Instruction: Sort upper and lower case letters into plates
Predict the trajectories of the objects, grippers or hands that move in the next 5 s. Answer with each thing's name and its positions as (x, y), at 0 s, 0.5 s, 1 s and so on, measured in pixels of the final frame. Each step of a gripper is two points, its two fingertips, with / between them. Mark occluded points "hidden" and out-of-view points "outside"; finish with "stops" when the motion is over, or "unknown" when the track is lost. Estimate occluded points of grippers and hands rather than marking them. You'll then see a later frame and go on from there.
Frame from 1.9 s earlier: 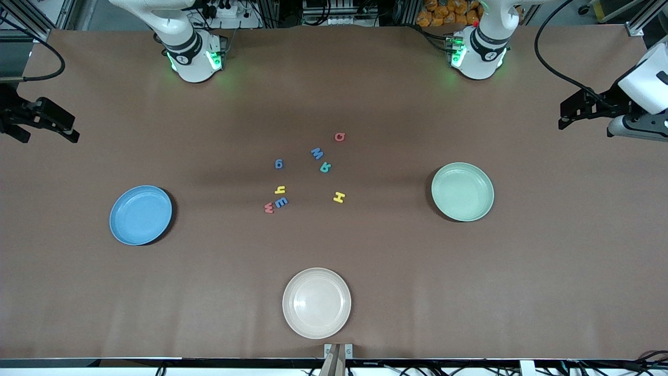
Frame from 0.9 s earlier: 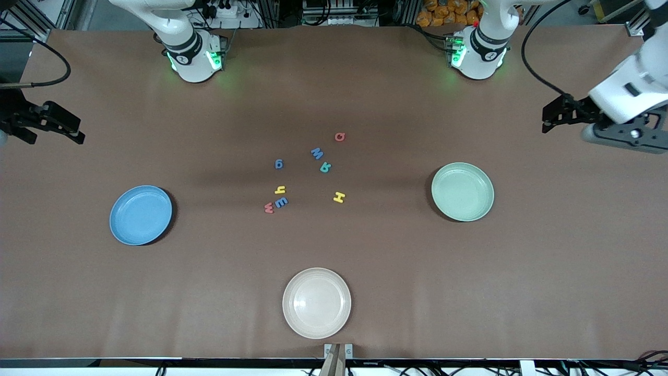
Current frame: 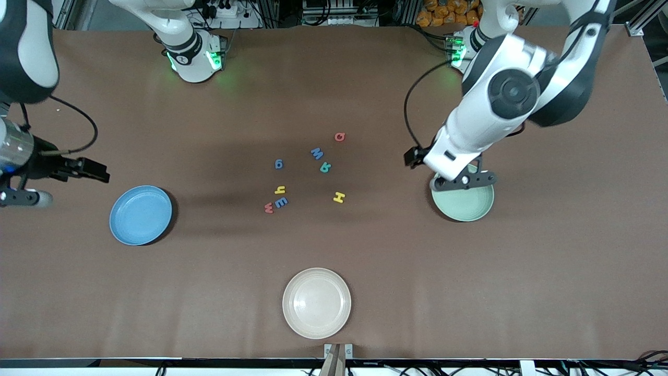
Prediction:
robot's left gripper: (412, 166)/(446, 162) (368, 192)/(392, 174) (356, 206)/(367, 181) (348, 206)/(356, 181) (343, 203)/(352, 179) (341, 206)/(347, 182) (336, 208)/(342, 183) (336, 207)/(341, 186) (336, 203)/(339, 192) (337, 204)/(340, 194) (354, 201)/(359, 191)
robot's right gripper: (71, 179)/(108, 180) (91, 198)/(125, 201) (115, 217)/(145, 222) (132, 222)/(161, 229) (140, 226)/(168, 233) (140, 227)/(169, 233) (140, 227)/(169, 233) (140, 227)/(169, 234) (140, 227)/(169, 234) (141, 228)/(169, 235) (163, 228)/(191, 238)

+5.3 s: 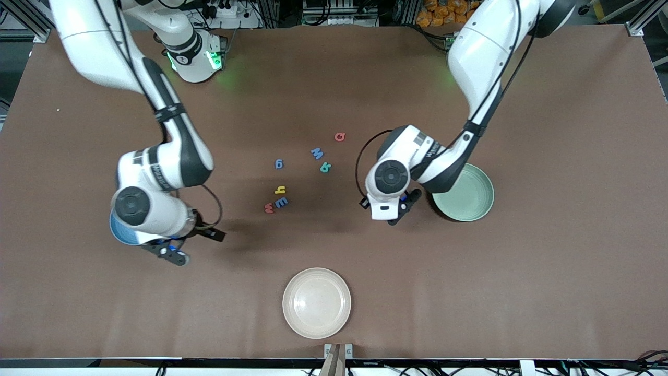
robot's left gripper: (371, 197)/(378, 188) (408, 189)/(419, 184) (443, 190)/(454, 188) (438, 188)/(453, 185) (418, 186)/(442, 178) (377, 172)/(400, 161) (356, 155)/(380, 145) (345, 149)/(369, 139) (329, 148)/(353, 137) (327, 146)/(351, 136) (327, 140)/(350, 131)
robot's right gripper: (194, 222)/(220, 235) (251, 210)/(273, 227) (271, 206)/(287, 227) (273, 206)/(287, 227) (277, 203)/(291, 224) (279, 200)/(293, 221) (285, 196)/(300, 216) (284, 196)/(298, 216) (284, 199)/(298, 220) (282, 197)/(296, 218) (268, 201)/(282, 222)

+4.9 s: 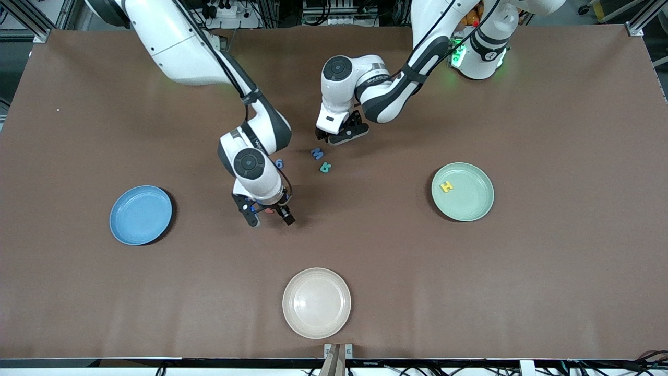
robot's left gripper: (326, 140)/(350, 132) (329, 139)/(351, 130) (331, 140)/(353, 130) (335, 141)/(350, 134) (334, 141)/(349, 134) (335, 140)/(345, 136) (335, 146)/(345, 141) (345, 158)/(355, 154) (378, 177)/(390, 174) (445, 193)/(459, 193) (459, 190)/(472, 192)
robot's right gripper: (274, 198)/(288, 219) (255, 206)/(266, 229) (263, 199)/(273, 223) (265, 199)/(274, 223) (265, 199)/(274, 223) (267, 201)/(275, 224) (267, 200)/(275, 224) (265, 200)/(273, 224) (268, 208)/(271, 218) (263, 210)/(267, 220) (217, 215)/(223, 224)

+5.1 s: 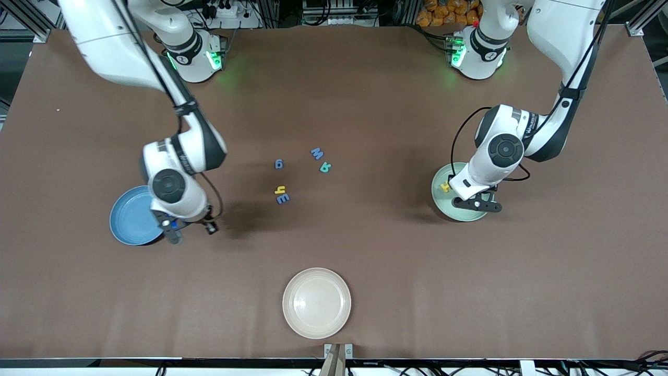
robot's left gripper: (459, 191)/(471, 192) (453, 190)/(476, 193) (425, 185)/(452, 186) (374, 187)/(399, 178) (348, 201)/(364, 181) (329, 198)/(336, 173) (317, 182)/(328, 160) (323, 183)/(335, 162) (316, 177)/(328, 156) (318, 178)/(330, 157) (320, 177)/(329, 162)
robot's right gripper: (205, 214)/(211, 224) (142, 212)/(150, 219) (118, 207)/(137, 220) (122, 207)/(146, 223) (141, 212)/(166, 226) (140, 218)/(167, 229) (134, 230)/(161, 241) (143, 228)/(171, 238) (156, 225)/(184, 234) stops

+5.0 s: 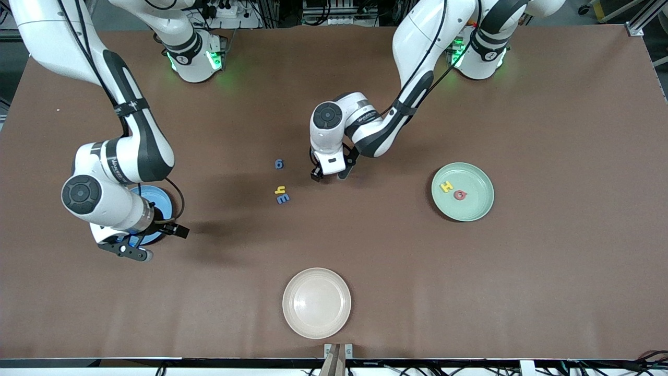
robot's left gripper: (320, 177)/(329, 162) (320, 173)/(325, 164) (330, 176)/(335, 168) (381, 185)/(389, 177) (456, 190)/(468, 187) (472, 187)/(483, 187) (469, 185)/(481, 185) (457, 185)/(485, 184) (416, 181)/(442, 174) (405, 183)/(431, 174) (403, 183)/(429, 174)
robot's right gripper: (156, 225)/(184, 234) (159, 225)/(186, 234) (163, 226)/(191, 234) (206, 225)/(237, 225) (248, 210)/(278, 199) (268, 210)/(293, 199) (268, 209)/(293, 198) (273, 202)/(297, 192) stops

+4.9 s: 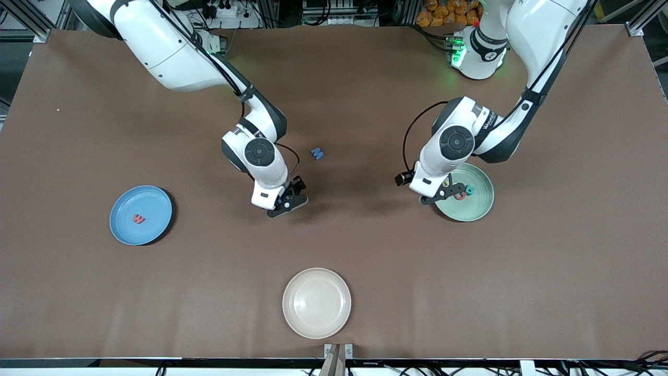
robot's left gripper: (403, 183)/(429, 173) (403, 184)/(429, 174) (402, 184)/(428, 175) (401, 183)/(427, 174) (388, 184)/(412, 172) (337, 168)/(360, 154) (329, 167)/(351, 152) (320, 164)/(340, 149) (310, 159)/(330, 144) (307, 161)/(327, 146) (312, 164)/(326, 152)
robot's right gripper: (274, 206)/(298, 194) (273, 206)/(297, 195) (273, 206)/(295, 195) (276, 201)/(287, 197) (260, 211)/(271, 207) (201, 221)/(214, 220) (154, 223)/(166, 224) (131, 216)/(153, 217) (119, 214)/(151, 216) (125, 216)/(157, 217) (131, 218)/(163, 219)

